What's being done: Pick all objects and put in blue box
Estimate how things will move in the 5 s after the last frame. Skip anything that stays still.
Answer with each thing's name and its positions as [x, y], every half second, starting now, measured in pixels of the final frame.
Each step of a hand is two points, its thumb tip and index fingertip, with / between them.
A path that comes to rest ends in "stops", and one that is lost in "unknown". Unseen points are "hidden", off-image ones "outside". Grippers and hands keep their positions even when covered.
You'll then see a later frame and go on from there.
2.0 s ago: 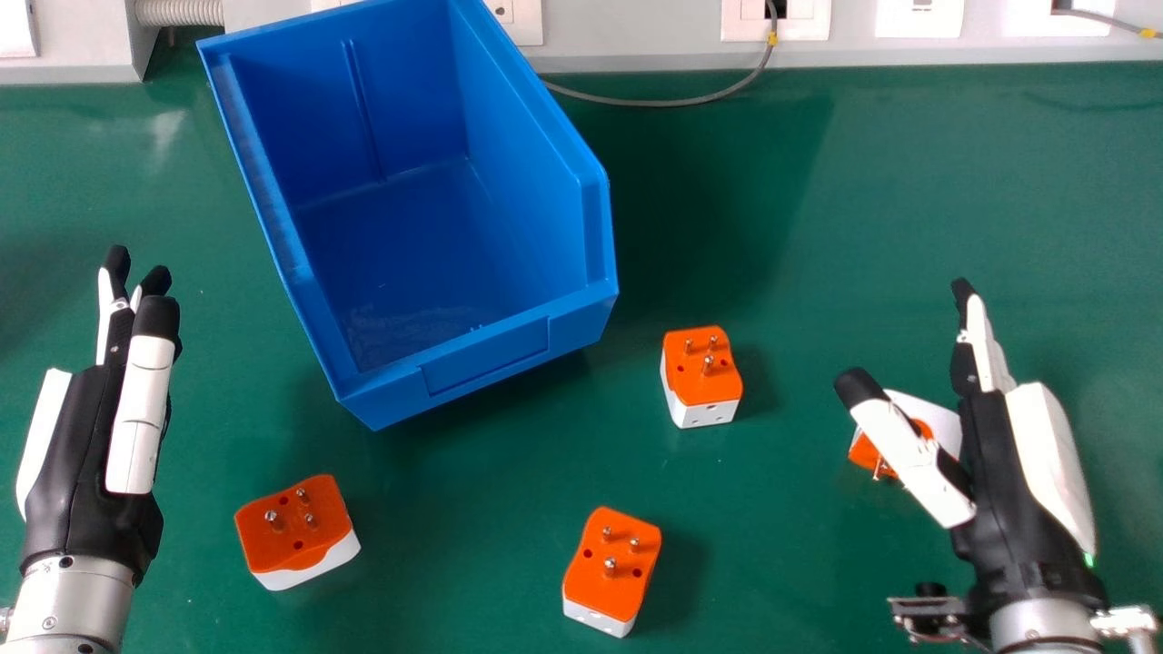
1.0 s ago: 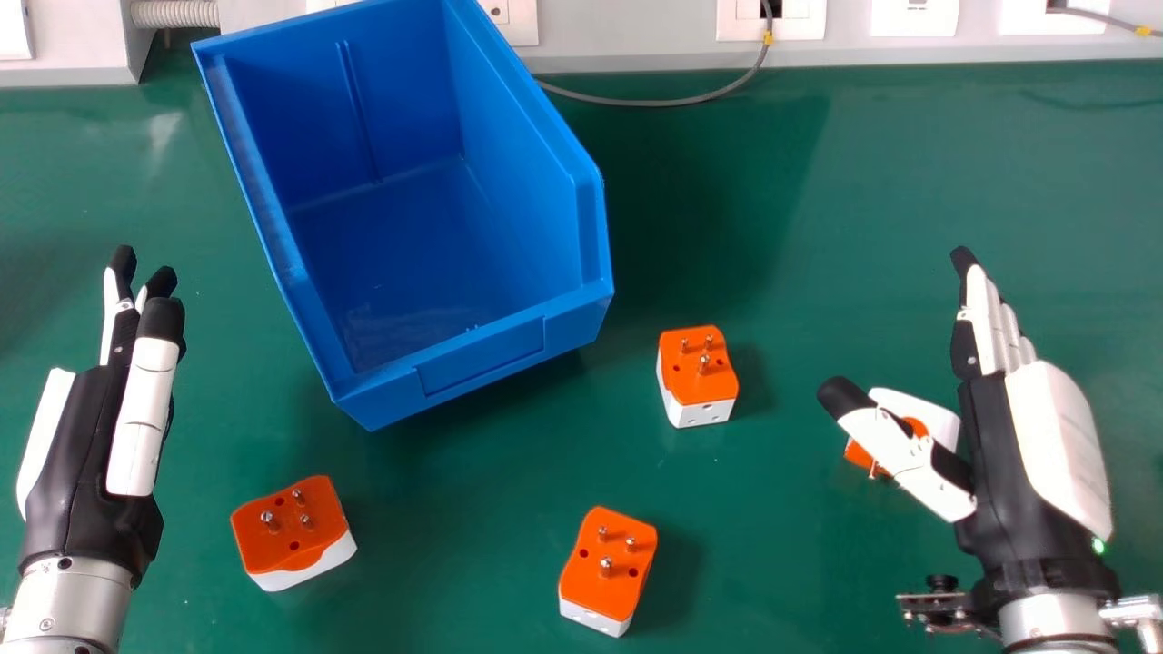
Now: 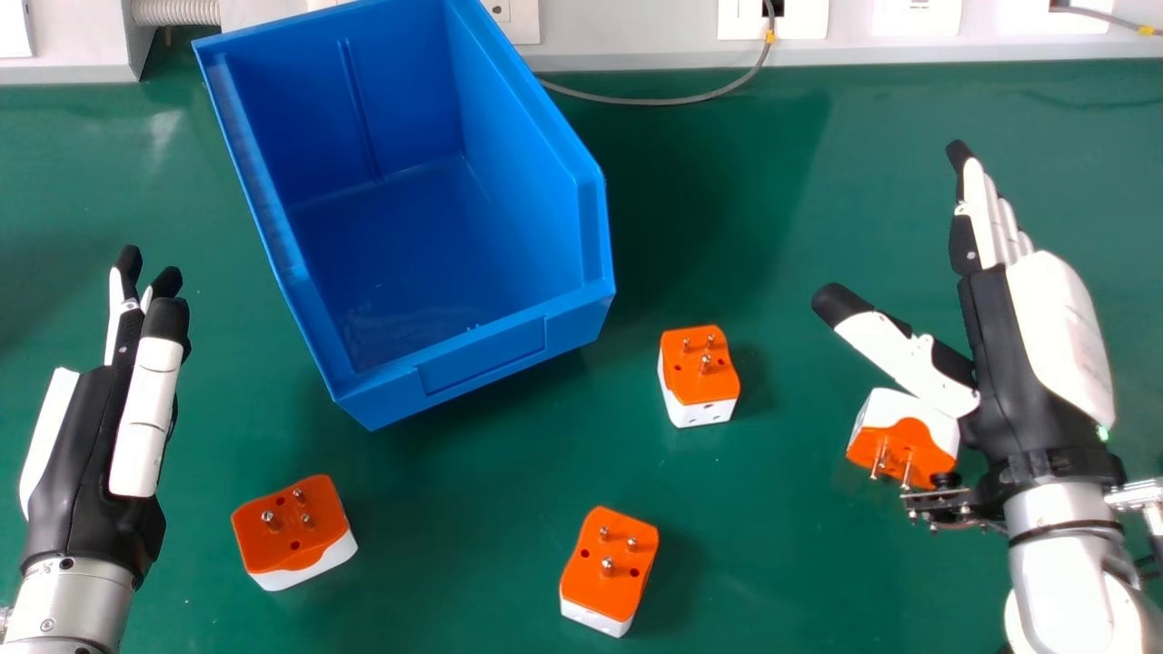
right robot hand: [823, 298]/[956, 149] [809, 368]/[938, 228] [797, 425]/[924, 282] [798, 444]/[919, 303] [802, 440]/[912, 310] [816, 452]/[913, 317] [835, 477]/[921, 322] [856, 504]/[931, 334] [876, 534]/[929, 352] [892, 548]/[916, 353] [890, 533]/[907, 348]

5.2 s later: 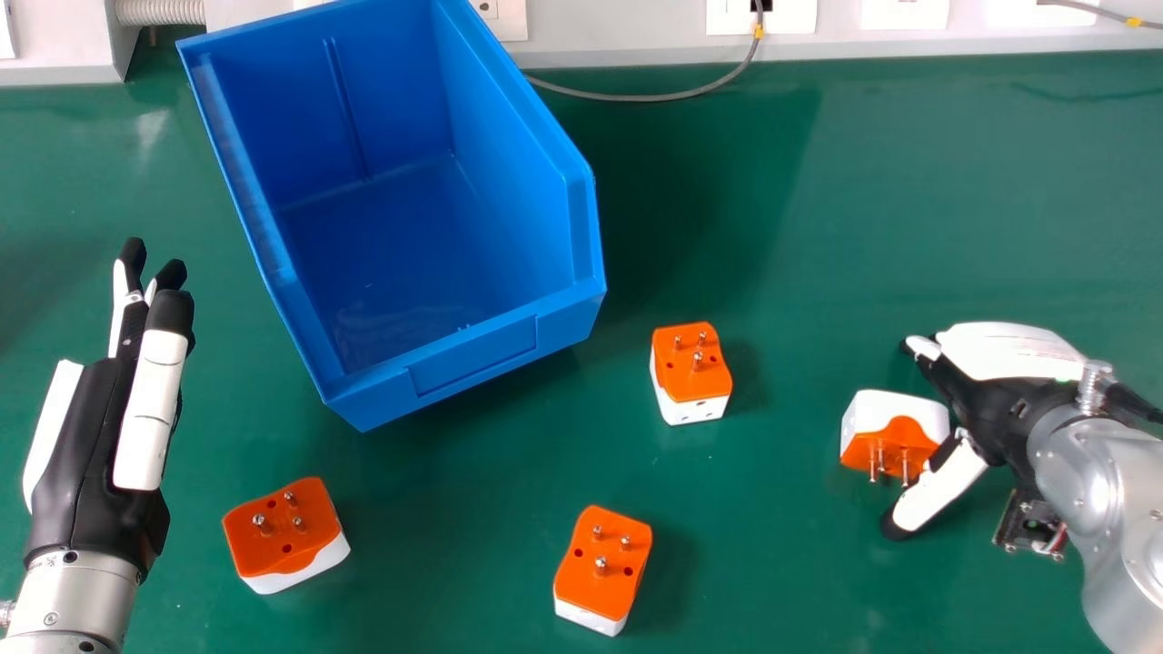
orange and white plug adapter: [903, 438] [903, 438] [903, 438] [903, 438] [904, 436] [911, 429] [917, 421] [918, 418] [914, 413] [914, 401] [917, 386]
right robot hand: [889, 527]/[903, 345] [867, 526]/[876, 347] [852, 522]/[855, 348] [865, 510]/[861, 351] [873, 506]/[867, 352] [877, 490]/[869, 357] [881, 475]/[871, 363] [876, 464]/[876, 369] [866, 456]/[876, 367] [865, 444]/[877, 353] [868, 430]/[881, 336]

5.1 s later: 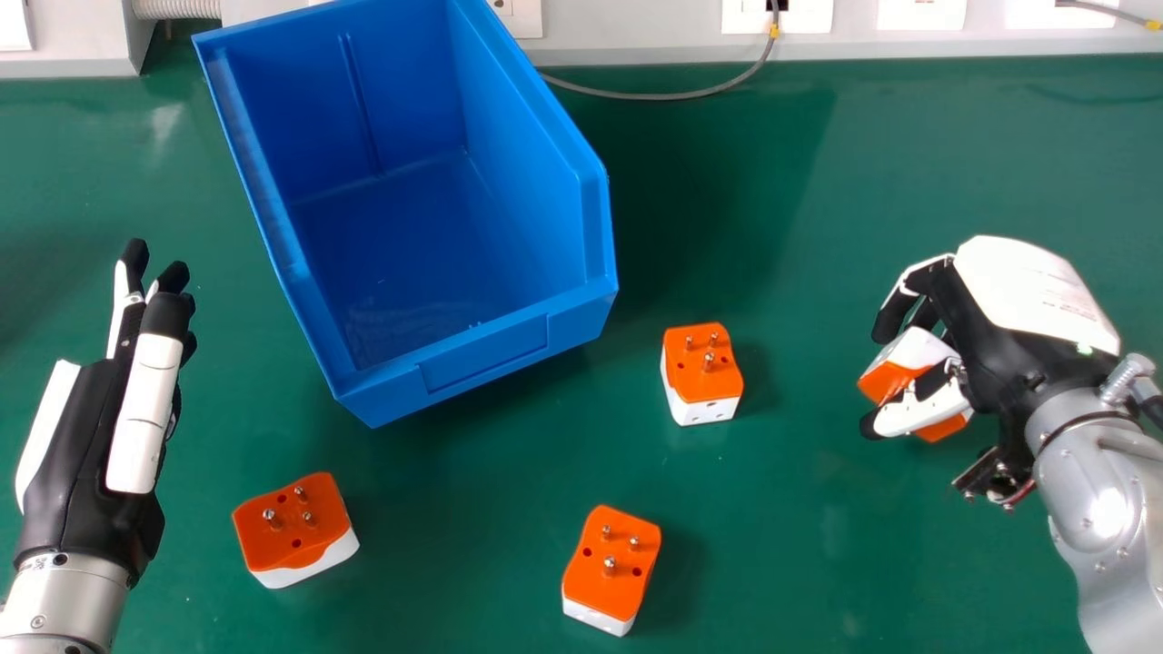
orange and white plug adapter: [918, 383] [914, 378] [860, 338] [781, 325] [697, 310] [601, 285] [535, 258] [468, 231] [437, 231] [429, 249] [416, 240]
left robot hand: [173, 302]/[136, 247] [173, 300]/[136, 245] [174, 298]/[138, 243] [181, 288]/[144, 234] [187, 280]/[151, 228] [196, 281]/[161, 232] [202, 281]/[165, 232] [208, 280]/[169, 231] [215, 280]/[174, 229] stops
right robot hand: [869, 427]/[881, 332] [865, 423]/[876, 327] [827, 405]/[814, 298] [754, 400]/[721, 285] [677, 393]/[626, 271] [591, 374]/[529, 253] [530, 344]/[469, 229] [470, 314]/[408, 206] [437, 309]/[379, 210] [423, 322]/[373, 233] [411, 314]/[360, 223]

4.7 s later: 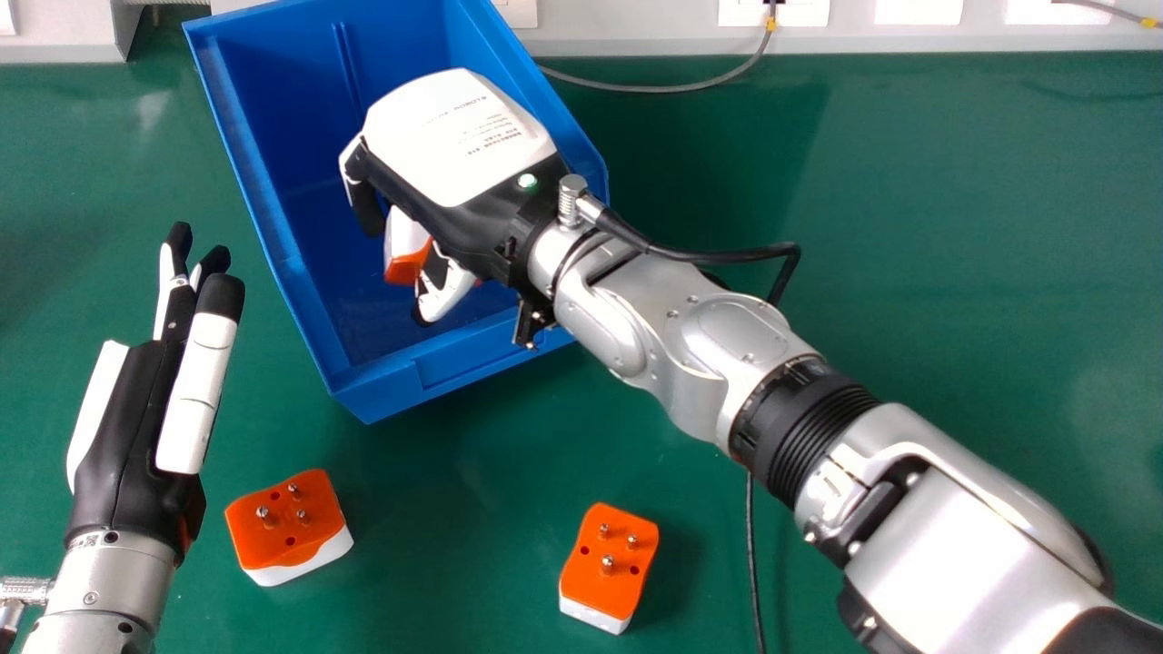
orange and white plug adapter: [427, 243] [409, 238] [393, 307] [374, 283] stops
left robot hand: [224, 283]/[180, 231] [222, 283]/[164, 233] [224, 291]/[164, 238] [227, 294]/[171, 240] [213, 294]/[164, 240] [200, 294]/[156, 242] [197, 296]/[155, 244] [197, 293]/[155, 243] [198, 287]/[156, 238] stops
right robot hand: [422, 316]/[371, 227] [403, 312]/[353, 220] [398, 287]/[353, 203] [393, 278]/[285, 98] [414, 249]/[314, 38] [445, 354]/[378, 89] [550, 417]/[545, 144] [635, 435]/[646, 176] [706, 424]/[701, 193] [750, 426]/[714, 224] [743, 434]/[696, 241]

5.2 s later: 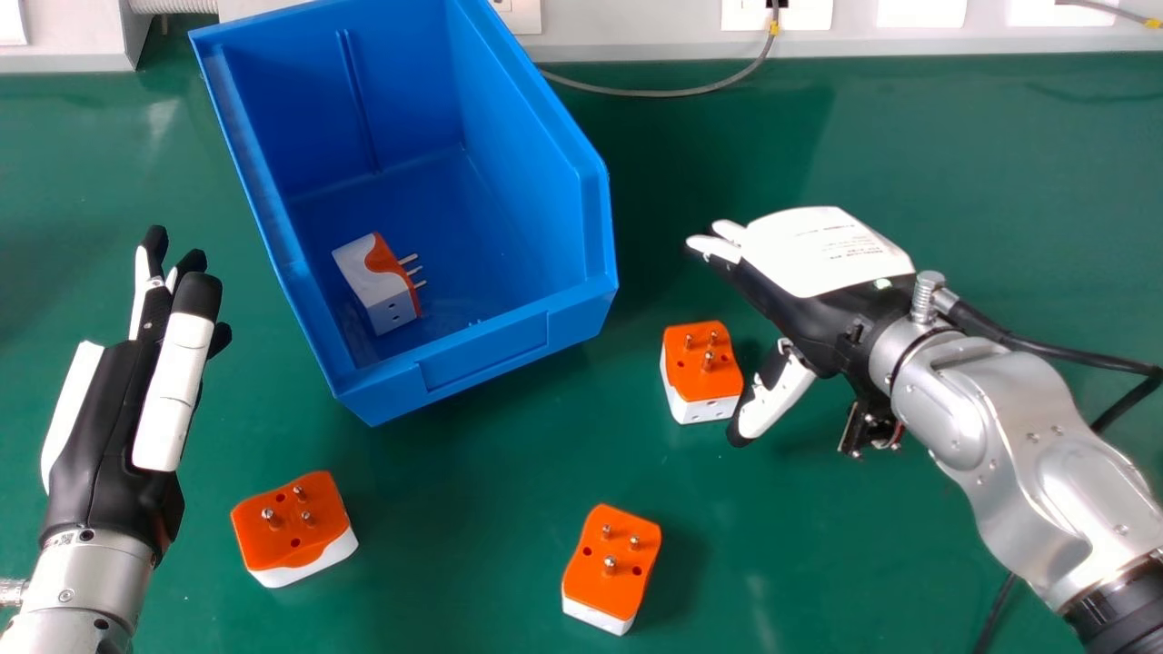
left robot hand: [200, 282]/[156, 233] [200, 279]/[156, 230] [200, 276]/[155, 228] [200, 273]/[154, 227] [205, 273]/[161, 227] [177, 311]/[138, 263] [151, 340]/[113, 287] [143, 346]/[101, 288] [138, 350]/[92, 288] [144, 344]/[96, 285] [150, 339]/[101, 281]
right robot hand: [736, 436]/[689, 245] [728, 439]/[683, 254] [719, 442]/[677, 262] [716, 443]/[674, 265] [720, 435]/[675, 260] [722, 445]/[673, 277] [722, 454]/[670, 292] [724, 451]/[668, 296] [725, 449]/[666, 300] [725, 449]/[664, 309] [724, 448]/[661, 316]

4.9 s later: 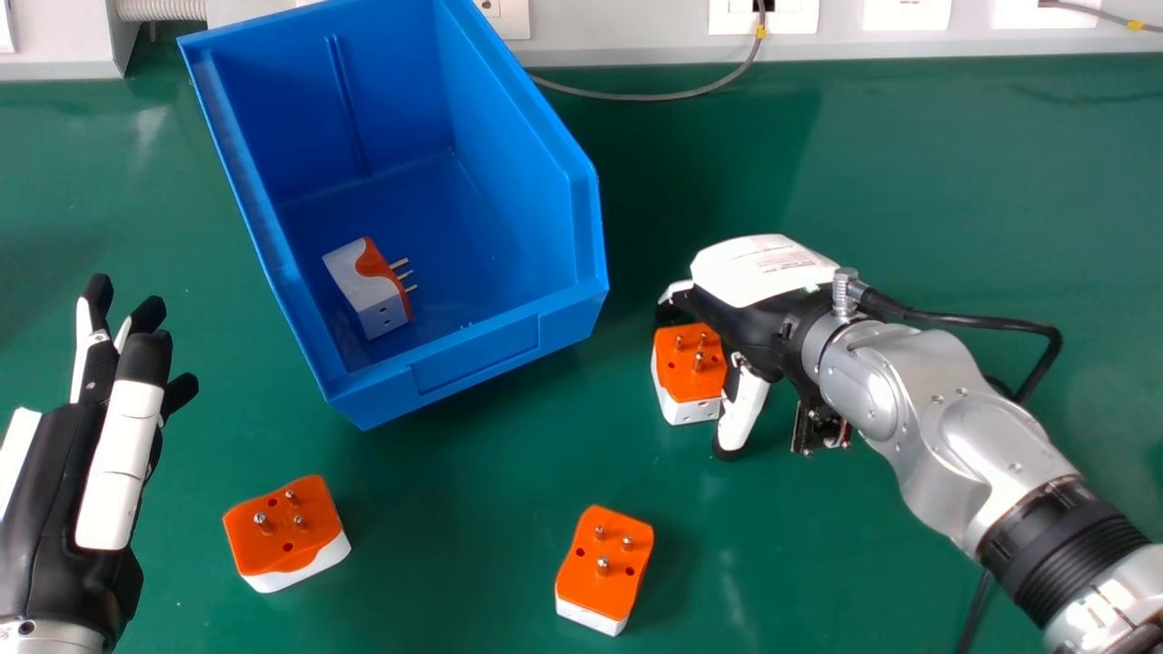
orange and white plug adapter: [692, 374] [691, 374] [685, 372] [681, 372] [684, 372] [685, 375] [689, 373] [704, 352] [714, 343] [722, 343] [714, 358]
right robot hand: [725, 449]/[661, 316] [721, 447]/[658, 316] [716, 445]/[652, 314] [704, 444]/[643, 314] [667, 437]/[615, 333] [655, 440]/[612, 348] [657, 436]/[618, 349] [667, 414]/[634, 326] [674, 404]/[644, 314] [682, 405]/[651, 314] [678, 427]/[642, 331]

